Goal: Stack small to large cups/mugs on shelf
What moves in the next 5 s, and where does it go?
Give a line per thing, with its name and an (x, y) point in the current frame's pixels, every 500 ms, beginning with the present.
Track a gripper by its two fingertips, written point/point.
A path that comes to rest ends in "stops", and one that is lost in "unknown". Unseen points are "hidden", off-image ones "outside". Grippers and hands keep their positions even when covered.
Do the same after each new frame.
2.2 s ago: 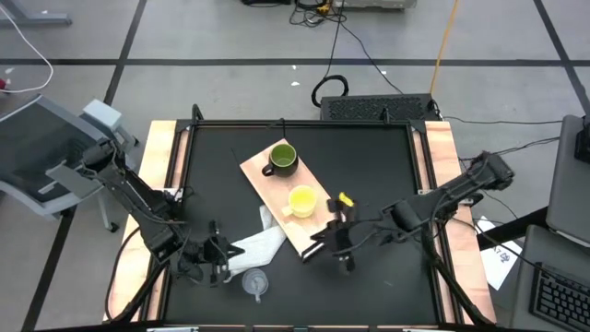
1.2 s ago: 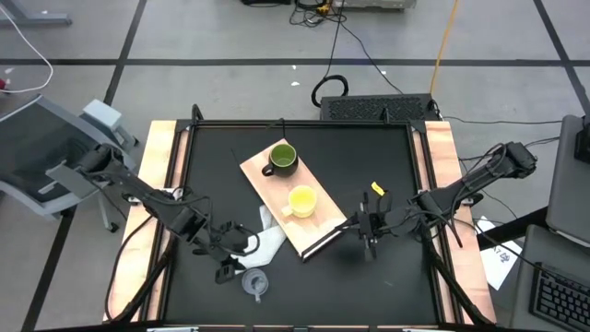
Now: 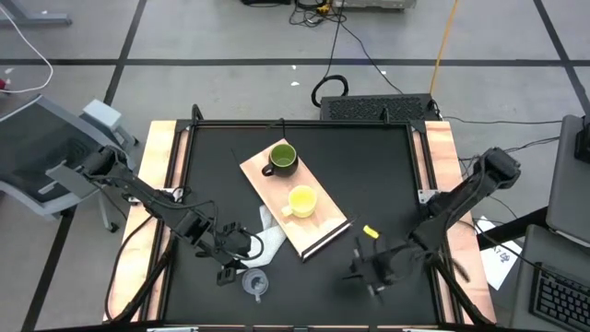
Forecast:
clear plastic cup: (255, 282) (255, 282) (255, 282) (255, 282) (255, 281) (256, 278) (259, 277) (266, 279) (273, 280) (281, 284) (282, 283)
left gripper: (247, 270)/(255, 250) (247, 272)/(256, 252) (247, 273)/(257, 254) (248, 273)/(256, 259) (251, 271)/(255, 264) (252, 269)/(255, 264) (256, 268)/(259, 263) (263, 270)/(266, 265) (270, 271)/(273, 267) (279, 275)/(281, 270) (279, 274)/(282, 269)
right gripper: (339, 280)/(338, 278) (332, 284)/(331, 282) (327, 285)/(326, 283) (326, 282)/(325, 279) stops

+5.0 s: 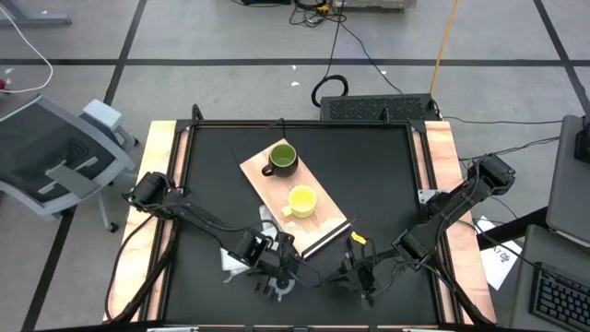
left gripper: (279, 274)/(282, 269) (279, 275)/(283, 268) (278, 279)/(289, 264) (278, 281)/(290, 263) (264, 266)/(272, 252) (234, 228)/(234, 224) (227, 212)/(227, 209) (225, 209)/(225, 206) (222, 221)/(223, 218) (218, 231)/(218, 229) (218, 232)/(218, 229)
right gripper: (324, 280)/(324, 278) (324, 280)/(324, 278) (324, 280)/(324, 278) (324, 280)/(324, 278) (324, 280)/(324, 277) (324, 279)/(324, 277) (320, 269)/(319, 266) (317, 261)/(316, 258) (316, 258)/(315, 255) (312, 255)/(311, 253) (300, 250)/(300, 247)

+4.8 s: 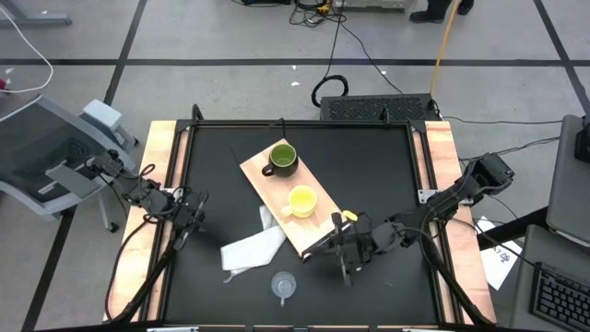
right gripper: (305, 253)/(304, 250) (293, 249)/(293, 246) (284, 255)/(283, 252) (271, 258)/(271, 251) (266, 261)/(265, 249) (269, 264)/(268, 247) (270, 267)/(269, 249) (273, 273)/(272, 254) (276, 276)/(275, 257) (278, 277)/(276, 259) (278, 277)/(277, 262)

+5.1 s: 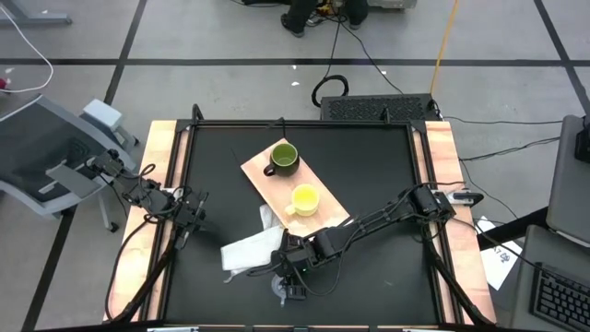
clear plastic cup: (283, 285) (283, 285) (283, 285) (282, 285) (280, 285) (279, 280) (281, 250) (302, 203) (308, 202) stops
right gripper: (278, 277)/(277, 263) (278, 275)/(277, 268) (278, 274)/(277, 270) (277, 274)/(276, 270) (276, 274)/(275, 270) (275, 269)/(274, 266) (279, 240)/(278, 236) (300, 193)/(300, 190) (306, 192)/(306, 189) stops

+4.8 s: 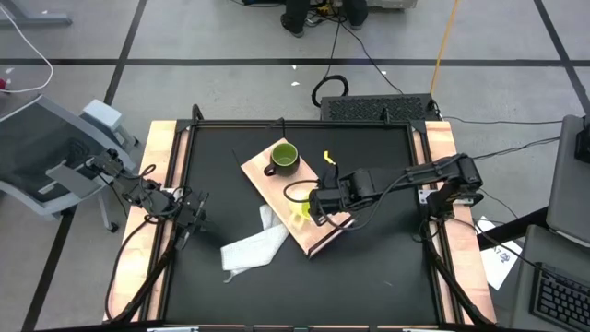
clear plastic cup: (314, 205) (310, 200) (309, 196) (315, 194) (316, 195) (317, 203) (319, 208) (320, 213) stops
yellow mug: (302, 203) (295, 211) (279, 209) stops
right gripper: (312, 195)/(312, 191) (307, 190)/(307, 186) (306, 185)/(306, 182) (312, 184)/(312, 180) (313, 185)/(313, 181) (313, 193)/(313, 189) (315, 199)/(314, 195) (316, 204)/(315, 200) stops

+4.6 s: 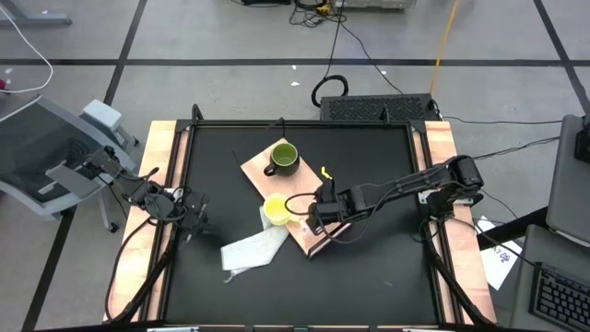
right gripper: (315, 207)/(314, 204) (316, 208)/(315, 204) (317, 208)/(316, 205) (316, 210)/(316, 203) (315, 213)/(315, 201) (311, 214)/(312, 200) (304, 213)/(306, 202) (297, 213)/(300, 206) (291, 219)/(291, 217) (298, 246)/(298, 243) (306, 262)/(306, 260)

